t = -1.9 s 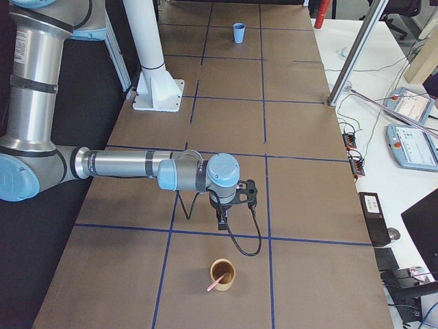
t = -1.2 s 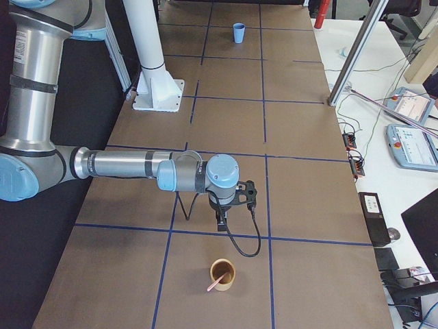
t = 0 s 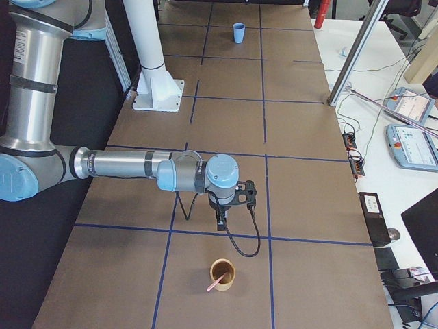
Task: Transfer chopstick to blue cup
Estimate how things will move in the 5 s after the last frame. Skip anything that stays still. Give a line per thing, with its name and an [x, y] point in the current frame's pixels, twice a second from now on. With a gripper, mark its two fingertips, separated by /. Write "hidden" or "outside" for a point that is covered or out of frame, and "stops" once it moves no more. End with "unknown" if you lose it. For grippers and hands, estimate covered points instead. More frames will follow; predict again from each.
blue cup: [239, 33] [239, 33] [239, 33] [239, 33] [242, 41] [233, 67] [230, 80] [230, 87] stops
robot's left gripper: [248, 1]/[246, 6] [245, 14]/[243, 20] [240, 25]/[238, 30] [239, 29]/[238, 31] [242, 36]/[242, 36] [232, 65]/[232, 65] [229, 80]/[229, 81] [229, 84]/[229, 84] [228, 86]/[229, 89] [231, 80]/[233, 87] [237, 74]/[239, 80]
robot's right gripper: [220, 201]/[221, 225] [222, 200]/[224, 224] [222, 199]/[225, 223] [222, 199]/[225, 223] [222, 199]/[224, 223] [222, 199]/[224, 223] [222, 197]/[225, 221] [223, 194]/[225, 218] [222, 194]/[225, 217] [224, 210]/[231, 233] [218, 244]/[233, 266]

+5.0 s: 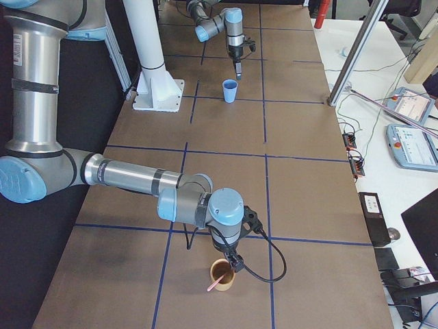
pink chopstick: [217, 282] [217, 282] [217, 282] [217, 282] [220, 279] [223, 276] [224, 265] [224, 246] [237, 215] [253, 180] [254, 136]
tan wooden cup: [222, 275] [222, 275] [222, 275] [222, 275] [227, 274] [231, 274] [235, 270] [240, 263] stops
robot's left gripper: [237, 74]/[239, 81] [240, 68]/[242, 74] [239, 67]/[242, 73] [239, 67]/[242, 71] [239, 66]/[242, 70] [239, 65]/[242, 70] [239, 65]/[242, 69] [239, 65]/[242, 69] [239, 66]/[242, 70] [244, 62]/[247, 66] [254, 56]/[256, 60]
robot's right gripper: [218, 243]/[233, 266] [204, 265]/[221, 288] [203, 274]/[216, 292] [204, 279]/[213, 292] [206, 286]/[211, 292] [212, 285]/[214, 287] [214, 264]/[216, 266] [210, 246]/[212, 248] [214, 232]/[216, 234] [239, 188]/[241, 189] [246, 138]/[247, 139]

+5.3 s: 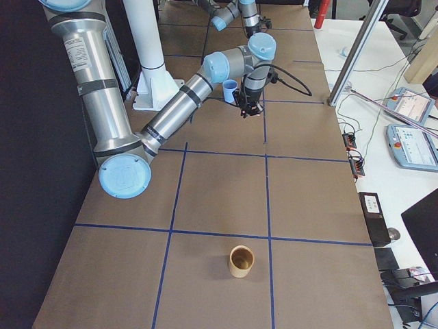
pink chopstick: [253, 111] [243, 97] [233, 83] [228, 76] [227, 80] [226, 87] stops
robot's left gripper: [257, 54]/[259, 59] [262, 47]/[264, 53] [262, 45]/[263, 50] [262, 45]/[263, 51] [262, 45]/[263, 51] [262, 45]/[263, 51] [262, 42]/[263, 48] [264, 26]/[263, 32] outside/[262, 5] outside outside
robot's right gripper: [243, 116]/[245, 117] [232, 84]/[233, 85] [221, 75]/[222, 76] [217, 74]/[218, 75] [218, 76]/[219, 77] [215, 76]/[222, 83] [222, 77]/[232, 88] [245, 108]/[251, 122] [255, 154]/[259, 173] [250, 190]/[255, 213] [240, 206]/[245, 231]

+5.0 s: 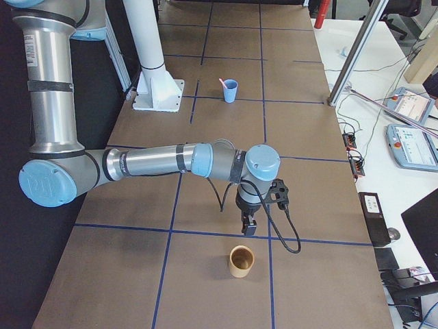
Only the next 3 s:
robot's left gripper: outside outside outside stops
robot's right gripper: [240, 206]/[245, 231] [239, 208]/[243, 233] [243, 204]/[249, 228] [248, 201]/[254, 224] [248, 195]/[254, 218] [247, 192]/[253, 215] [247, 189]/[253, 212]

